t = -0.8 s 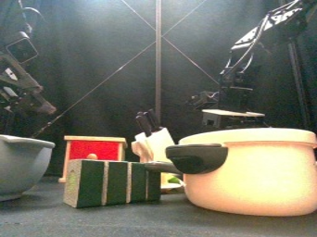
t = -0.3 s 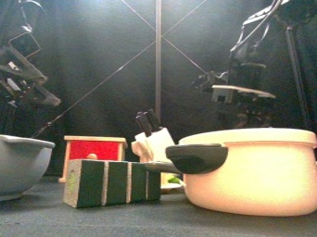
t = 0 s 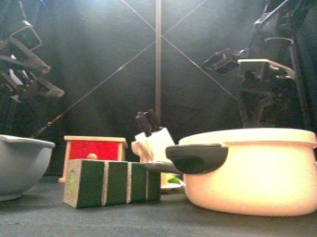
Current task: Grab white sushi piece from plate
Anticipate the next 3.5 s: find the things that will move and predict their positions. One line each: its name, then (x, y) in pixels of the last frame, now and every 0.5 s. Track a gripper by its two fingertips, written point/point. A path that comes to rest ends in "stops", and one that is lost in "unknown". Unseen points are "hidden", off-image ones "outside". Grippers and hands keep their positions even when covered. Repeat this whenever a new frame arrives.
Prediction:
left gripper: (50, 70)/(64, 94) (59, 67)/(69, 92) (68, 59)/(75, 84) (77, 49)/(83, 75) (82, 48)/(87, 73) (82, 48)/(87, 73) (83, 50)/(88, 74) (83, 50)/(88, 74)
right gripper: (252, 133)/(246, 128) (283, 126)/(274, 120) (304, 125)/(295, 117) (312, 132)/(304, 123) (307, 140)/(300, 132) (291, 154)/(283, 145) (285, 171)/(277, 162) (282, 176)/(275, 167)

